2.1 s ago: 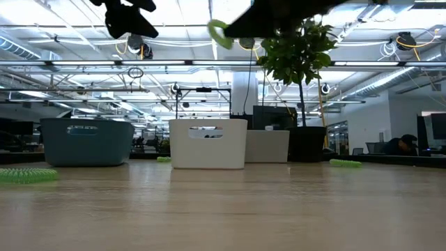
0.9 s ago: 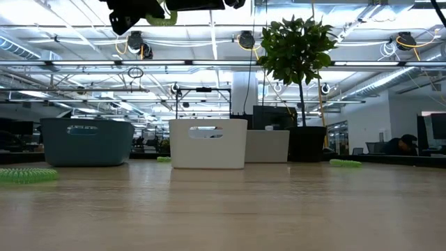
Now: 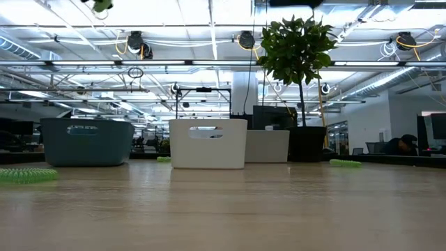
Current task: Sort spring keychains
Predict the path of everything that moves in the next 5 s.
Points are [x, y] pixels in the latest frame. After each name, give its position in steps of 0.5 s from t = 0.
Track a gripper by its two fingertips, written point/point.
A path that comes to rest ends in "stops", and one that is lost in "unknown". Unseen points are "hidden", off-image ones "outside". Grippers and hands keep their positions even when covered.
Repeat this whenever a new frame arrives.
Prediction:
green spiky ring: [102, 0] [88, 25] [96, 56] [95, 109] hidden hidden hidden hidden hidden hidden hidden
robot's left gripper: [112, 6]/[112, 5] [94, 31]/[93, 30] [101, 60]/[101, 60] [100, 118]/[100, 118] [104, 146]/[104, 146] [108, 148]/[114, 148] [111, 129]/[122, 123] [108, 106]/[113, 93] [107, 92]/[108, 70] [108, 88]/[107, 64] [108, 87]/[108, 64]
robot's right gripper: outside outside outside outside outside outside outside/[318, 4] [317, 62]/[318, 72] [319, 104]/[332, 111] [325, 143]/[342, 145] [325, 170]/[341, 168]

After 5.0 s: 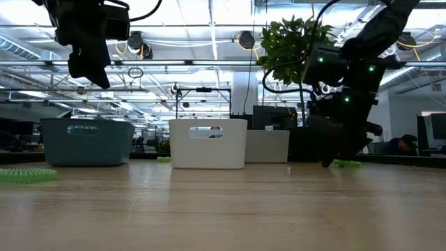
green spiky ring: [346, 163] [325, 123] [305, 83] [279, 36] hidden hidden hidden hidden hidden hidden hidden
robot's left gripper: [108, 87]/[108, 64] [101, 83]/[98, 57] [104, 79]/[99, 56] [117, 35]/[97, 2] outside outside outside outside outside outside outside
robot's right gripper: [325, 170]/[341, 168] [338, 172]/[339, 172] [338, 137]/[338, 137] [269, 25]/[269, 25] outside outside outside outside outside outside outside

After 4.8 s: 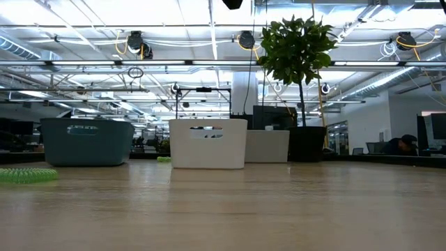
green spiky ring: hidden hidden hidden [106, 60] [99, 76] [100, 107] hidden hidden hidden hidden hidden
robot's left gripper: outside outside outside [118, 29]/[118, 28] [98, 71]/[98, 71] [101, 100]/[101, 100] [105, 135]/[105, 135] [104, 150]/[104, 150] [106, 145]/[109, 147] [113, 99]/[115, 92] [99, 45]/[88, 21]
robot's right gripper: outside outside outside outside outside outside outside/[287, 4] outside/[285, 12] outside/[284, 10] outside/[285, 6] outside

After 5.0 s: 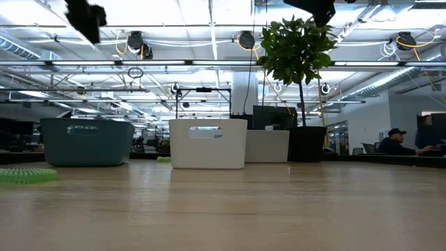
green spiky ring: [24, 176] [24, 176] [24, 176] [24, 176] [24, 176] [24, 176] [25, 177] [33, 115] [47, 86] [66, 79] [84, 72]
robot's left gripper: [99, 45]/[88, 21] [19, 28]/outside outside [15, 128]/outside [29, 173]/outside [15, 188]/outside outside [1, 143]/outside [41, 28]/[41, 28] [79, 37]/[79, 36] [91, 62]/[91, 62]

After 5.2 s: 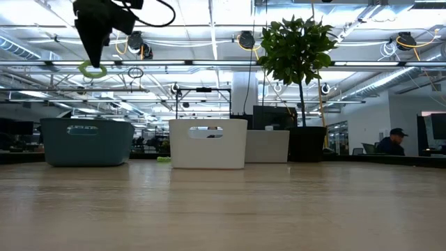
green spiky ring: [92, 69] [98, 104] [95, 131] hidden hidden hidden hidden hidden hidden hidden hidden
robot's left gripper: [94, 67]/[94, 66] [101, 100]/[101, 100] [102, 132]/[103, 132] [98, 145]/[99, 144] [98, 142]/[108, 141] [116, 112]/[129, 106] [130, 91]/[142, 81] [141, 102]/[152, 96] [153, 107]/[165, 104] [157, 133]/[170, 132] [163, 138]/[176, 136]
robot's right gripper: outside outside outside outside outside outside outside outside outside outside [364, 4]/[340, 29]

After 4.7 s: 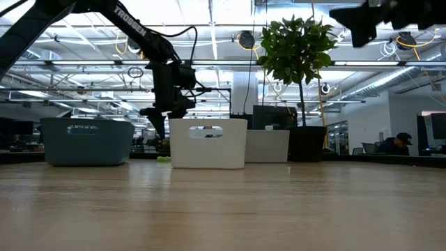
green spiky ring: [167, 160] [167, 160] [167, 160] [167, 160] [168, 160] [168, 154] [167, 131] [139, 86] [106, 61] [103, 87] hidden
robot's left gripper: [163, 137]/[175, 136] [161, 139]/[174, 138] [160, 143]/[173, 142] [160, 143]/[173, 144] [158, 162]/[171, 164] [167, 164]/[170, 164] [166, 133]/[166, 133] [136, 81]/[136, 80] [97, 57]/[97, 57] [95, 98]/[95, 97] [87, 138]/[87, 138]
robot's right gripper: outside/[329, 5] [368, 13]/[344, 38] [368, 15]/[347, 36] [377, 24]/[354, 45] stops

